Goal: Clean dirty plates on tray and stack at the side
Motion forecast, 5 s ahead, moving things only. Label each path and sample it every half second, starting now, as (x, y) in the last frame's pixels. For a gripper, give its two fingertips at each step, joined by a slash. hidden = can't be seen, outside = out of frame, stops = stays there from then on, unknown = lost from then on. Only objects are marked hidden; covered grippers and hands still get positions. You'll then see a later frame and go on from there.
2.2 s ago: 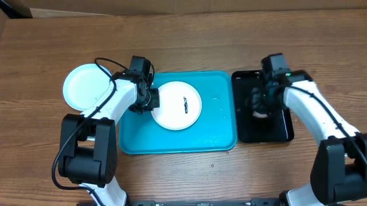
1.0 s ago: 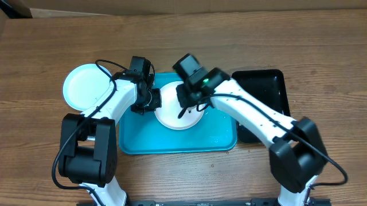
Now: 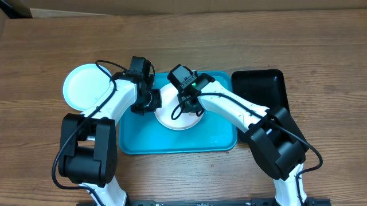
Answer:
green sponge: (192, 106) (192, 106) (192, 106) (190, 99) (195, 91) (214, 83) (193, 96) (175, 103) (172, 102) (168, 107) (167, 109)
robot's right gripper: (194, 103)/(197, 102) (196, 102)/(196, 102) (194, 103)/(194, 103) (175, 109)/(175, 109) (197, 89)/(197, 89) (231, 82)/(231, 82) (197, 97)/(197, 97) (177, 106)/(177, 106) (172, 104)/(172, 104) (170, 108)/(170, 108) (168, 109)/(168, 109)

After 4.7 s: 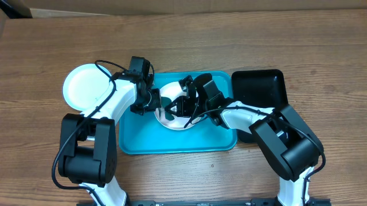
white plate: (179, 106) (179, 106) (179, 105) (179, 105) (179, 105) (179, 105) (179, 105) (179, 105) (179, 105) (182, 99) (192, 84)
green sponge: (166, 109) (167, 109) (177, 107) (186, 96) (240, 97) (264, 105) (264, 107) (264, 109) stops
robot's left gripper: (153, 108)/(153, 108) (153, 108)/(153, 108) (153, 108)/(153, 108) (153, 108)/(153, 108) (153, 108)/(153, 108) (153, 108)/(154, 108) (153, 108)/(154, 108) (151, 108)/(156, 107) (152, 109)/(156, 108) (156, 105)/(156, 105) (164, 80)/(164, 80)
robot's right gripper: (167, 109)/(167, 109) (170, 110)/(170, 110) (181, 106)/(181, 106) (191, 97)/(191, 97) (243, 98)/(243, 98) (267, 103)/(267, 103) (266, 108)/(268, 108) (263, 93)/(284, 98) (283, 78)/(309, 90) stops

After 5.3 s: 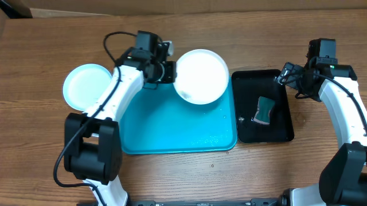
white plate: (201, 77) (216, 73) (231, 70) (246, 68) (257, 71) (258, 70) (257, 83) (206, 59) (129, 59) (77, 76) (80, 84)
robot's left gripper: (176, 76)/(176, 76) (203, 78)/(203, 78) (205, 76)/(205, 76) (217, 63)/(217, 63) (239, 64)/(239, 64) (244, 61)/(244, 61) (233, 76)/(233, 76) (190, 62)/(190, 62) (101, 73)/(101, 73) (51, 102)/(51, 102) (68, 104)/(68, 104)
robot's right gripper: (283, 78)/(309, 90) (283, 77)/(309, 89) (308, 65)/(331, 83) (320, 67)/(341, 87) stops

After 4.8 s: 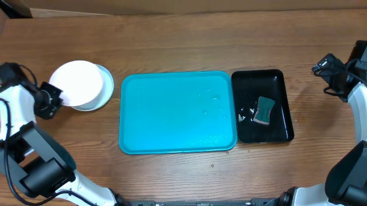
white plate: (76, 83) (86, 85) stops
robot's left gripper: (61, 103)/(61, 103) (68, 103)/(68, 103) (64, 112)/(77, 93) (88, 100)/(94, 93) (98, 97)/(98, 97) (106, 96)/(108, 95) (134, 98)/(138, 96) (166, 109)/(179, 109) (165, 111)/(191, 110) stops

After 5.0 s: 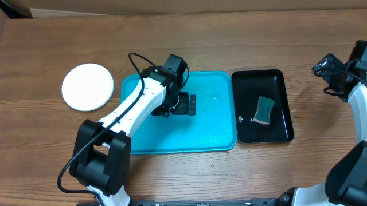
robot's right gripper: (320, 67)/(341, 87) (320, 67)/(341, 87) (318, 65)/(340, 85) (280, 47)/(310, 58) (316, 88)/(351, 87) (296, 111)/(330, 105) (275, 112)/(303, 110) (261, 120)/(293, 113) stops

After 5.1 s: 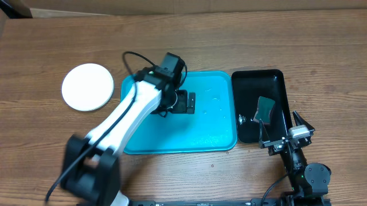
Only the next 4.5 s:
robot's left gripper: (165, 109)/(191, 108) (110, 88)/(142, 81) (86, 126)/(117, 115) (79, 115)/(107, 113) (85, 118)/(108, 111) (90, 126)/(120, 119) (98, 123)/(129, 121) stops

